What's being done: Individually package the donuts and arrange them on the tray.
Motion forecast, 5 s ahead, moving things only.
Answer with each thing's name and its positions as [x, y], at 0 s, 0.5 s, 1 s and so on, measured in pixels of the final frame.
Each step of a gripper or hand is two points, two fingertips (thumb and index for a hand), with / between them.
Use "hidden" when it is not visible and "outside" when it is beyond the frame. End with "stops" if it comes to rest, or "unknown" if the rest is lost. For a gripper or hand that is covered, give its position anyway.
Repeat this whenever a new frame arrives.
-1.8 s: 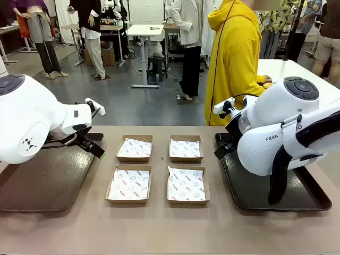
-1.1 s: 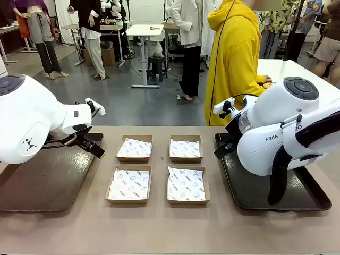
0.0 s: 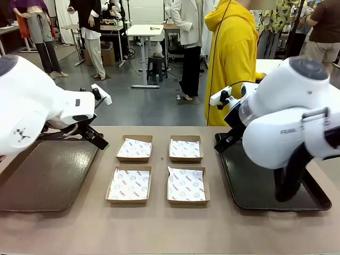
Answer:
small black serving tray: hidden [273, 83] [270, 84] [256, 88] [237, 92] [196, 90] [170, 91] [167, 100] [164, 104] [161, 107] [164, 106]
yellow frosted donut: hidden [265, 76] [265, 76] [253, 80] [238, 83] [204, 83] [185, 84] [184, 94] [179, 96] stops
dark donut with white drizzle: hidden [267, 82] hidden hidden [221, 85] [183, 82] [164, 82] [161, 90] [154, 93] [149, 96] [151, 95]
red frosted donut: hidden [279, 77] [279, 79] [267, 84] [249, 89] [208, 90] [180, 91] [178, 102] [177, 105] stops
chocolate sprinkle donut: hidden hidden hidden hidden [231, 92] [184, 90] [157, 89] [151, 98] [148, 103] [145, 108] [148, 106]
hand on the left: outside outside [263, 92]/[259, 97] [239, 91]/[235, 96] [211, 89]/[207, 94] [167, 85]/[163, 89] [146, 83]/[142, 86] [141, 90]/[137, 92] [132, 97]/[128, 99] [125, 101]/[121, 104] [128, 100]/[124, 104]
hand on the right: outside [264, 70]/[267, 71] [271, 73]/[275, 74] [266, 78]/[269, 80] [255, 83]/[259, 86] [222, 86]/[226, 90] [201, 89]/[205, 93] [202, 101]/[206, 105] stops
robot's left gripper: [107, 147]/[91, 133] [81, 151]/[65, 134] [82, 152]/[66, 135] [80, 130]/[64, 128] [43, 98]/[47, 117] [29, 124]/[34, 146] [18, 126]/[23, 148] stops
robot's right gripper: [234, 136]/[217, 150] [270, 138]/[250, 154] [277, 137]/[257, 153] [286, 131]/[270, 127] [310, 133]/[310, 109] [322, 157]/[323, 133] [336, 155]/outside stops

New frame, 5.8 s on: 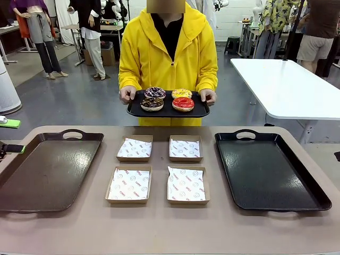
chocolate sprinkle donut: [152, 104] [155, 102] [156, 102] [156, 101] [156, 100] [156, 99] stops
hand on the left: [132, 98]/[128, 102] [135, 98]/[131, 101] [137, 98]/[132, 101] [137, 97]/[133, 100] [138, 97]/[133, 100] stops
robot's right gripper: [337, 156]/outside [333, 155]/[336, 130] [294, 121]/[281, 99] [245, 123]/[224, 112] [234, 124]/[211, 118] [233, 125]/[210, 119] [233, 125]/[210, 119] [229, 128]/[206, 123] [209, 131]/[188, 129] [205, 137]/[184, 137] [205, 137]/[184, 136]

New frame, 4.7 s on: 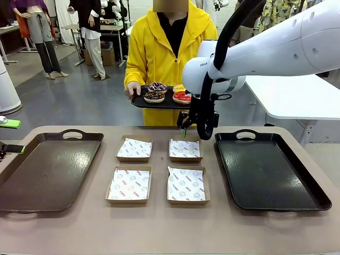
paper-lined cardboard box: [186, 148] [186, 148] [186, 148] [186, 148] [186, 148] [186, 148] [186, 148] [186, 142] [187, 123] [189, 107] [188, 104]
hand on the left: [139, 94]/[133, 98] [138, 95]/[133, 98] [138, 95]/[132, 98] [138, 95]/[132, 98] [138, 95]/[132, 98] [138, 95]/[132, 99] [137, 96]/[132, 99] [137, 96]/[131, 99] [136, 95]/[130, 99] [134, 91]/[128, 96] [164, 85]/[170, 84]
robot's right gripper: [205, 137]/[184, 137] [204, 137]/[183, 137] [203, 140]/[182, 142] [209, 146]/[188, 147] [207, 149]/[195, 149] [203, 150]/[198, 150] [200, 149]/[200, 149] [199, 145]/[199, 145] [204, 117]/[204, 117] [204, 103]/[204, 103] [203, 101]/[202, 101]

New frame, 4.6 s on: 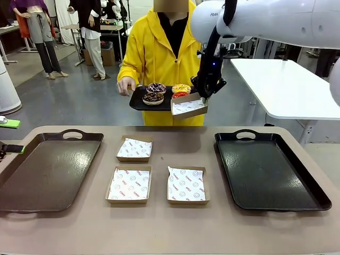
paper-lined cardboard box: [189, 106] [188, 104] [188, 104] [188, 104] [188, 105] [188, 105] [188, 106] [209, 106] [238, 116] [245, 128] [245, 132]
small black serving tray: [168, 99] [167, 100] [167, 100] [167, 98] [167, 99] [166, 99] [164, 101] [157, 105] [156, 104] [162, 101] [169, 100]
yellow frosted donut: [181, 89] [181, 90] [181, 89] [176, 77] [178, 86] [182, 100] [184, 105] [205, 106] [233, 117] [239, 129] [239, 133]
dark donut with white drizzle: [156, 89] [156, 91] [156, 91] [156, 90] [156, 90] [155, 91] [152, 93] [145, 96] [143, 96] [149, 93] [157, 91]
red frosted donut: [182, 98] [181, 99] [181, 99] [181, 97] [181, 98] [180, 99] [178, 101] [171, 104] [171, 104] [176, 101] [183, 100]
chocolate sprinkle donut: [153, 99] [152, 100] [152, 100] [153, 98] [153, 99] [152, 99] [150, 101] [142, 105] [141, 104] [147, 101] [154, 99]
hand on the left: [133, 89]/[127, 95] [172, 83]/[181, 82] [178, 91]/[190, 89] [172, 79]/[188, 75] [166, 83]/[180, 77] [160, 90]/[172, 84] [125, 94]/[118, 104] [123, 102]/[118, 104] [122, 101]/[117, 104] [127, 98]/[123, 101] [136, 97]/[131, 99]
hand on the right: [202, 97]/[207, 99] [201, 97]/[207, 99] [201, 97]/[207, 99] [201, 96]/[207, 99] [201, 97]/[206, 100] [200, 97]/[205, 101] [198, 99]/[203, 102] [191, 101]/[196, 103] [190, 103]/[195, 105] [195, 100]/[201, 102] [202, 99]/[208, 101]
robot's left gripper: [19, 127]/[23, 150] [19, 127]/[23, 150] [19, 127]/[23, 150] [19, 127]/[23, 150] [19, 127]/[23, 150] [19, 127]/[23, 150] [20, 127]/[24, 150] [47, 102]/[41, 123] [84, 93]/[65, 105] [115, 113]/[94, 117] [122, 119]/[101, 121]
robot's right gripper: [204, 103]/[204, 103] [203, 101]/[202, 101] [203, 101]/[202, 101] [203, 101]/[202, 101] [203, 101]/[202, 101] [203, 101]/[202, 101] [203, 101]/[202, 101] [228, 101]/[228, 101] [255, 113]/[255, 113] [260, 127]/[260, 127] [260, 130]/[259, 130]

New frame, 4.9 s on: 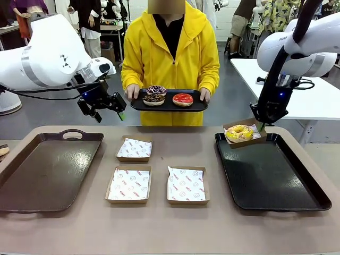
paper-lined cardboard box: [245, 132] [245, 132] [246, 137] [247, 141] [247, 145] [241, 145] [238, 144] [237, 144] [238, 145] stops
yellow frosted donut: [239, 133] [239, 133] [241, 138] [242, 142] [243, 146] [237, 146] stops
robot's left gripper: [122, 119]/[101, 121] [120, 116]/[99, 118] [121, 116]/[99, 118] [121, 124]/[99, 125] [127, 130]/[105, 130] [129, 135]/[108, 134] [129, 138]/[108, 137] [129, 142]/[108, 141] [127, 145]/[113, 144] [125, 146]/[117, 145] [122, 146]/[119, 146]
robot's right gripper: [260, 131]/[259, 131] [260, 130]/[259, 130] [260, 130]/[260, 130] [265, 136]/[265, 136] [262, 143]/[261, 143] [255, 143]/[255, 143] [253, 142]/[252, 142] [251, 143]/[251, 143] [255, 143]/[248, 142] [259, 143]/[245, 141] [263, 141]/[242, 138]

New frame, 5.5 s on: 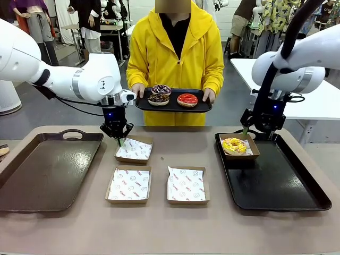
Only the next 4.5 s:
paper-lined cardboard box: [134, 149] [129, 123] [128, 108] stops
small black serving tray: [174, 100] [172, 98] [172, 97] [172, 97] [173, 97] [172, 96] [173, 96] [173, 96] [170, 97] [167, 99]
dark donut with white drizzle: [161, 91] [160, 89] [159, 87] [159, 87] [160, 87] [150, 78] [137, 94] [131, 108] stops
red frosted donut: [187, 100] [185, 98] [185, 98] [185, 97] [186, 98] [186, 97] [187, 97] [186, 97] [184, 98] [180, 99]
chocolate sprinkle donut: [158, 99] [157, 97] [157, 97] [157, 96] [158, 97] [157, 96] [157, 95] [157, 96] [155, 97] [151, 98]
hand on the left: [141, 97]/[135, 99] [140, 95]/[134, 98] [139, 86]/[133, 91] [156, 88]/[167, 87] [157, 89]/[171, 88] [145, 80]/[162, 80] [127, 93]/[150, 94] [125, 93]/[148, 92] [130, 88]/[143, 87] [131, 92]/[131, 93]
hand on the right: [204, 100]/[211, 103] [204, 99]/[210, 101] [204, 99]/[210, 101] [204, 98]/[210, 100] [205, 98]/[211, 101] [205, 98]/[211, 101] [205, 98]/[211, 100] [204, 98]/[210, 100] [202, 99]/[207, 101] [198, 100]/[203, 102]
robot's left gripper: [120, 145]/[120, 145] [113, 118]/[112, 118] [111, 100]/[111, 100] stops
robot's right gripper: [266, 138]/[245, 135] [298, 130]/[282, 117] [325, 132]/[321, 112] [334, 137]/[335, 114] [335, 140]/[336, 117] stops

